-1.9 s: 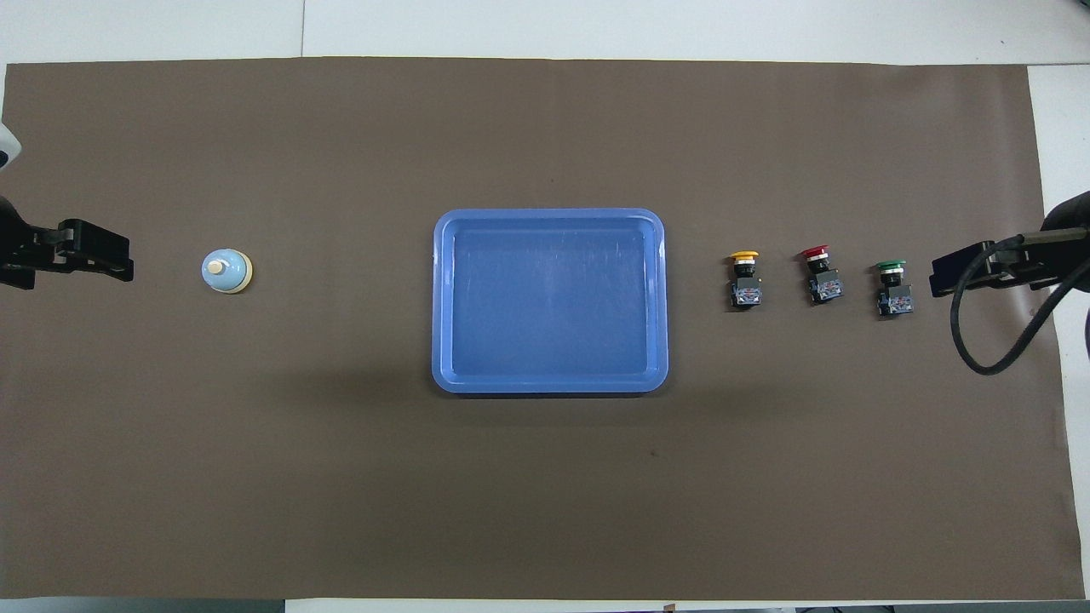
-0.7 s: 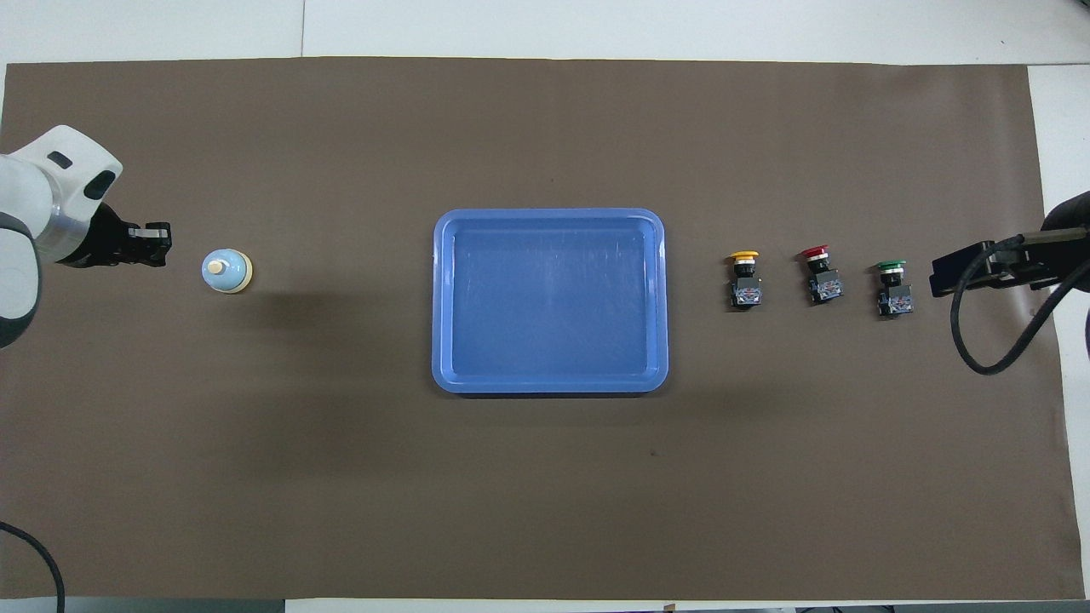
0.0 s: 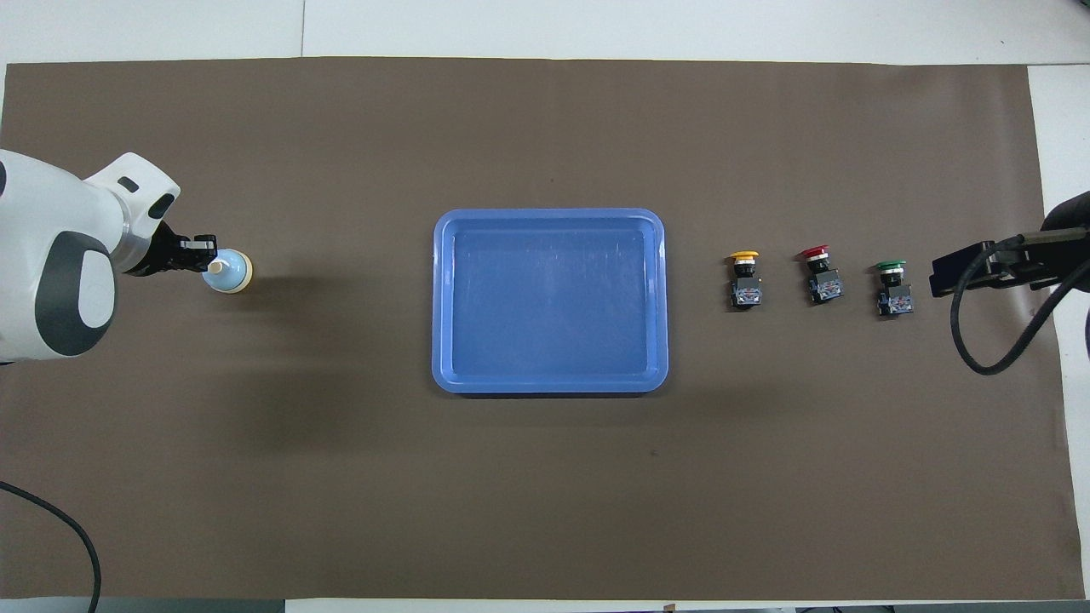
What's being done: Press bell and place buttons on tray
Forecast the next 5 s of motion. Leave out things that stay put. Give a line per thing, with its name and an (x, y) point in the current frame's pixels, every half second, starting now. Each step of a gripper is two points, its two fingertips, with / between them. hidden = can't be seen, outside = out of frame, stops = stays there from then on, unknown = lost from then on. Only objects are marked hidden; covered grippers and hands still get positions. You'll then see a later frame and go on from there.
robot's left gripper: (197, 262)/(196, 262) (202, 269)/(201, 269) (146, 243)/(93, 250) (133, 259)/(45, 271) (129, 278)/(39, 291) (128, 286)/(39, 299) (125, 285)/(35, 298) (124, 285)/(34, 298) (129, 282)/(39, 294) (138, 272)/(46, 280) (140, 271)/(47, 280)
robot's right gripper: (1034, 277)/(941, 284) (1034, 277)/(941, 284) (1034, 277)/(941, 284) (1034, 277)/(941, 284) (1034, 277)/(941, 284) (1036, 278)/(943, 284) outside/(1002, 270) outside/(1058, 246) (1039, 246)/(970, 250) (964, 261)/(901, 268) (946, 282)/(885, 288)

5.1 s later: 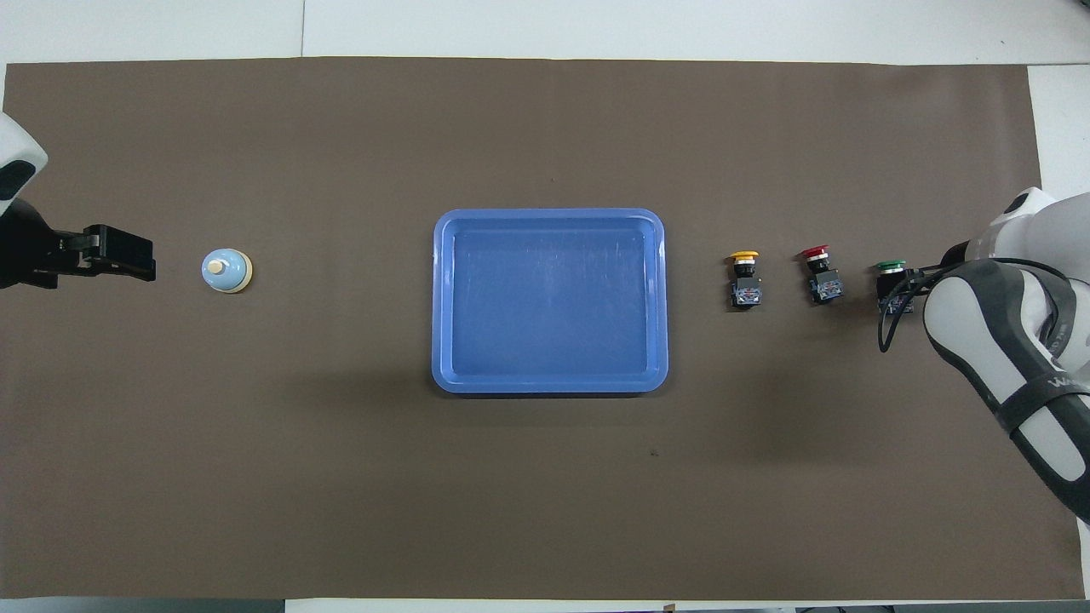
green push button: (894, 288) (894, 288) (885, 276) (840, 250) hidden (603, 312) stops
red push button: (823, 274) (823, 274) (823, 274) (823, 274) (823, 274) (823, 274) hidden (823, 274) (823, 274) (823, 274) (786, 269)
robot's right gripper: (943, 282)/(883, 288) (924, 292)/(871, 297) (908, 281)/(883, 284) (775, 267)/(746, 266) (630, 314)/(602, 313) (625, 314)/(594, 312) (752, 268)/(685, 264) (898, 250)/(836, 262) (870, 255)/(811, 271) (855, 269)/(800, 284) (834, 275)/(809, 280)

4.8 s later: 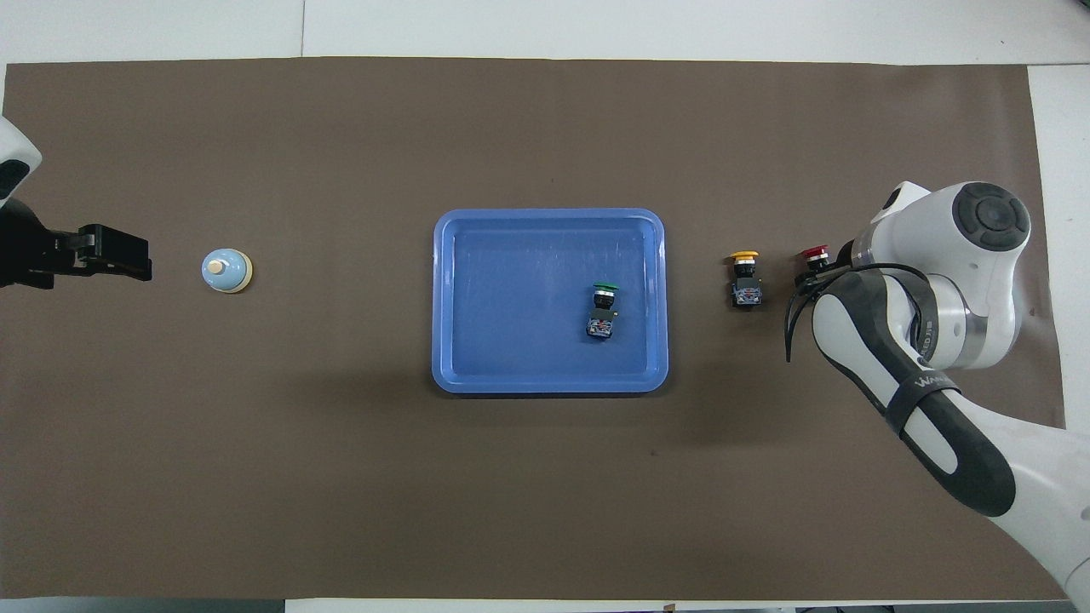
red push button: (823, 274) (722, 261) hidden hidden hidden (552, 301) (552, 301) (552, 301) (552, 301) (552, 301) hidden
yellow push button: (746, 281) hidden (746, 281) (746, 281) hidden hidden hidden (744, 276) (737, 261) hidden hidden
robot's right gripper: (839, 275)/(806, 284) (789, 261)/(763, 263) (598, 294)/(570, 291) (564, 305)/(537, 302) (645, 276)/(581, 273) (762, 265)/(700, 269) (780, 271)/(721, 276) (757, 280)/(725, 284) (720, 251)/(690, 254) (554, 293)/(524, 291) (512, 307)/(481, 304)

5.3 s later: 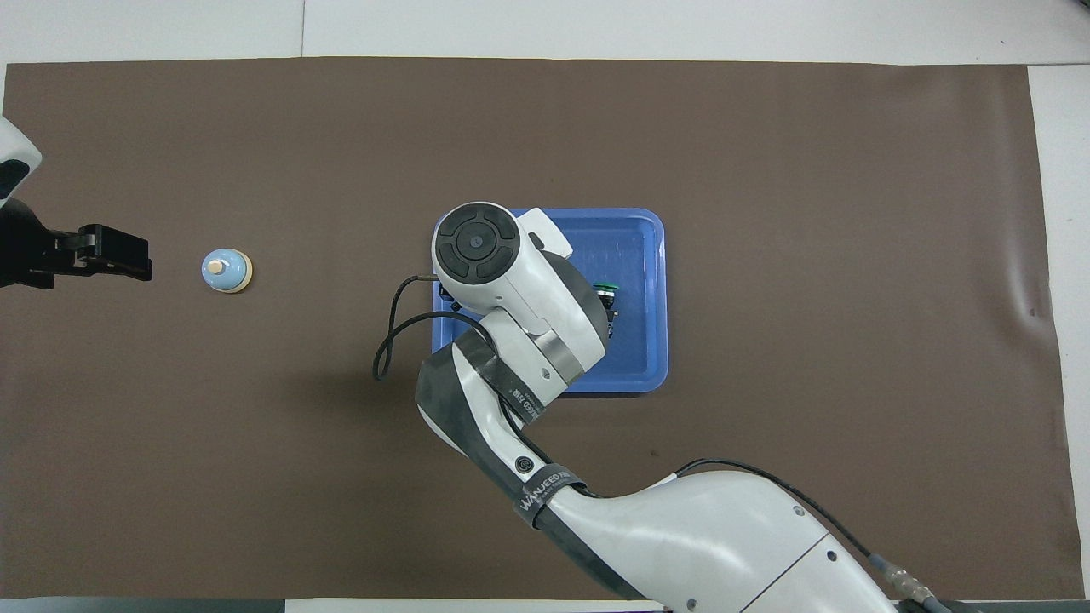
robot's left gripper: (135, 271)/(42, 280) (135, 271)/(42, 280) (135, 271)/(42, 280) (135, 271)/(42, 280) (135, 271)/(42, 280) (133, 270)/(46, 279) (118, 268)/(108, 270) (180, 261)/(179, 262) (207, 262)/(207, 262) (197, 261)/(195, 261) (138, 265)/(69, 270)
robot's right gripper: (531, 303)/(476, 297) (652, 224)/(580, 214) (927, 210)/(838, 211) (967, 238)/(881, 242) (964, 268)/(881, 272) (974, 268)/(890, 271) stops

